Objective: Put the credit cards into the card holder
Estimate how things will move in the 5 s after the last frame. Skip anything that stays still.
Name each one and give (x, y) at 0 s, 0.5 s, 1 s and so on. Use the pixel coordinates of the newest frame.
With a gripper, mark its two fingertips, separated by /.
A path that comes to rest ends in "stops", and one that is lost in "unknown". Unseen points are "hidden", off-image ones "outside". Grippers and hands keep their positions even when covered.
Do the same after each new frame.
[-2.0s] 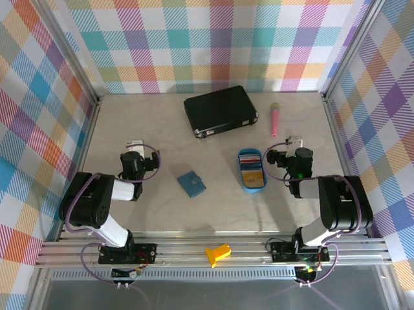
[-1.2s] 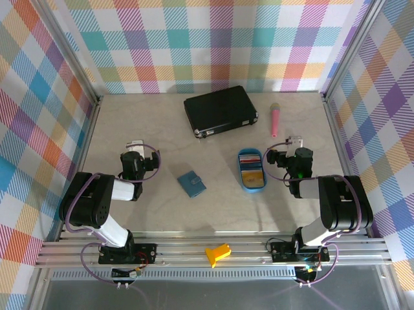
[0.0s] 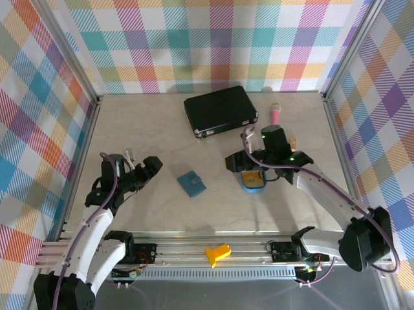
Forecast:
blue card holder: (191, 184) (191, 184) (191, 184) (191, 184) (191, 184) (192, 183) (192, 178) (189, 162) (188, 149) (188, 130) (194, 117)
robot's left gripper: (151, 173)/(161, 163) (170, 188)/(178, 179) (180, 191)/(187, 184) (183, 191)/(190, 185) (184, 191)/(191, 186) (186, 191)/(191, 185) (185, 186)/(192, 181) (182, 171)/(191, 164) (186, 159)/(188, 156) (186, 147)/(186, 146) (191, 124)/(192, 124)
robot's right gripper: (225, 163)/(237, 157) (209, 184)/(219, 183) (204, 184)/(213, 184) (203, 185)/(210, 185) (200, 187)/(207, 187) (198, 187)/(203, 187) (198, 185)/(200, 186) (196, 169)/(196, 169) (194, 158)/(194, 158) (216, 137)/(222, 141) (216, 147)/(227, 141)

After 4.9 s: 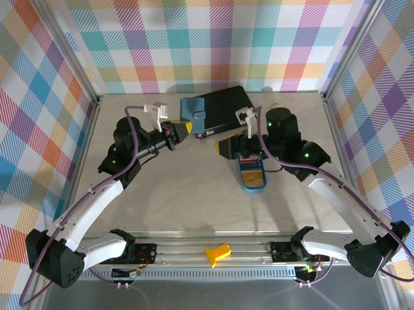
blue card holder: (193, 116) (198, 123) (201, 129) (203, 131) (203, 134) (202, 137) (202, 137) (203, 136) (206, 139) (209, 141) (211, 141)
robot's left gripper: (190, 123)/(191, 124) (194, 130)/(195, 131) (197, 135)/(197, 136) (200, 139)/(201, 140) (200, 142)/(201, 143) (200, 145)/(200, 146) (199, 144)/(200, 145) (199, 142)/(200, 143) (201, 145)/(202, 146) (202, 148)/(203, 149) (205, 148)/(205, 149)
robot's right gripper: (217, 144)/(227, 138) (213, 149)/(225, 144) (207, 145)/(218, 143) (202, 132)/(213, 132) (203, 134)/(212, 134) (204, 137)/(210, 137) (210, 138)/(210, 138) (238, 152)/(256, 153) (223, 147)/(234, 144) (213, 149)/(221, 146) (224, 154)/(226, 148)

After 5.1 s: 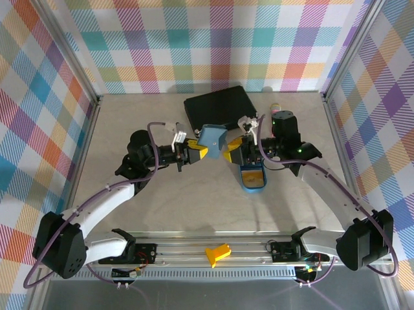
blue card holder: (212, 141) (215, 140) (217, 142) (219, 144) (221, 147) (223, 144) (229, 143) (228, 160) (223, 179) (218, 182) (216, 185)
robot's left gripper: (207, 147)/(207, 148) (211, 146)/(211, 147) (213, 149)/(213, 150) (215, 152)/(215, 153) (216, 153)/(216, 154) (219, 152)/(218, 156) (190, 145)/(197, 157) (180, 157)/(190, 164) (178, 171)/(188, 173) stops
robot's right gripper: (224, 155)/(226, 149) (230, 154)/(230, 148) (230, 151)/(230, 147) (230, 152)/(229, 146) (229, 154)/(228, 148) (227, 151)/(227, 150) (237, 146)/(237, 146) (239, 165)/(240, 165) (229, 179)/(229, 179) (223, 183)/(226, 182) (222, 183)/(225, 183)

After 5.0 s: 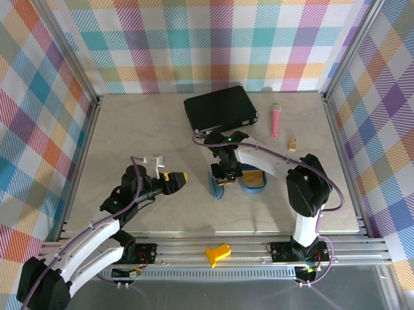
blue card holder: (216, 185) (214, 185) (217, 187) (217, 187) (217, 187) (219, 183) (212, 161) (207, 145) (207, 133) (208, 129) (207, 126)
robot's left gripper: (177, 174)/(186, 175) (177, 175)/(187, 176) (179, 177)/(188, 178) (184, 182)/(194, 183) (183, 181)/(193, 182) (181, 179)/(191, 180) (181, 165)/(190, 166) (190, 164)/(196, 162) (195, 154)/(197, 153) (196, 148)/(195, 148) (201, 145)/(199, 145)
robot's right gripper: (222, 184)/(225, 183) (218, 183)/(221, 183) (221, 181)/(229, 180) (221, 182)/(232, 181) (225, 184)/(234, 183) (229, 173)/(229, 173) (225, 140)/(226, 140) (219, 129)/(220, 129) (214, 115)/(214, 115) (210, 110)/(210, 110) (208, 107)/(209, 107)

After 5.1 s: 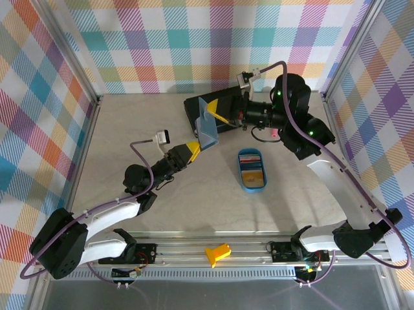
blue card holder: (207, 126) (205, 126) (204, 126) (205, 131) (206, 136) (206, 150) (208, 159) (211, 163) (213, 161) (212, 158) (212, 157)
robot's left gripper: (201, 143)/(199, 144) (198, 142)/(196, 143) (197, 142)/(196, 142) (197, 144)/(197, 144) (192, 144)/(192, 144) (193, 165)/(193, 165) (192, 171)/(192, 171) (194, 175)/(194, 175) (195, 173)/(195, 173) (193, 169)/(193, 169) (194, 167)/(194, 168)
robot's right gripper: (208, 107)/(208, 107) (209, 106)/(209, 107) (209, 107)/(209, 107) (213, 110)/(213, 110) (226, 132)/(237, 134) (226, 140)/(236, 137) (226, 154)/(229, 148) (229, 152)/(228, 146) (226, 158)/(224, 156) (226, 156)/(225, 154) (223, 155)/(223, 155)

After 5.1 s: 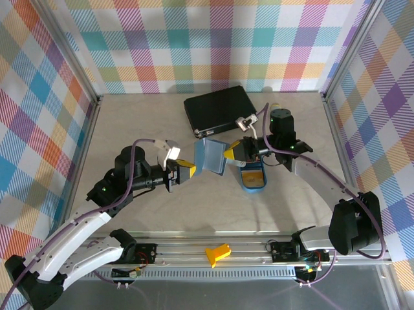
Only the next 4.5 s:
blue card holder: (212, 157) (212, 156) (212, 156) (212, 155) (212, 154) (213, 153) (214, 152) (215, 158) (216, 168) (217, 174)
robot's left gripper: (195, 167)/(195, 167) (197, 167)/(197, 167) (196, 165)/(196, 165) (197, 166)/(197, 166) (197, 166)/(197, 166) (199, 165)/(199, 165) (202, 165)/(202, 165) (203, 164)/(204, 164) (191, 162)/(200, 167) (187, 178)/(195, 180)
robot's right gripper: (223, 155)/(223, 154) (221, 155)/(220, 154) (221, 154)/(220, 153) (220, 153)/(220, 152) (220, 151)/(220, 150) (220, 150)/(219, 149) (219, 149)/(218, 148) (218, 148)/(218, 148) (217, 154)/(217, 154) (221, 173)/(221, 173)

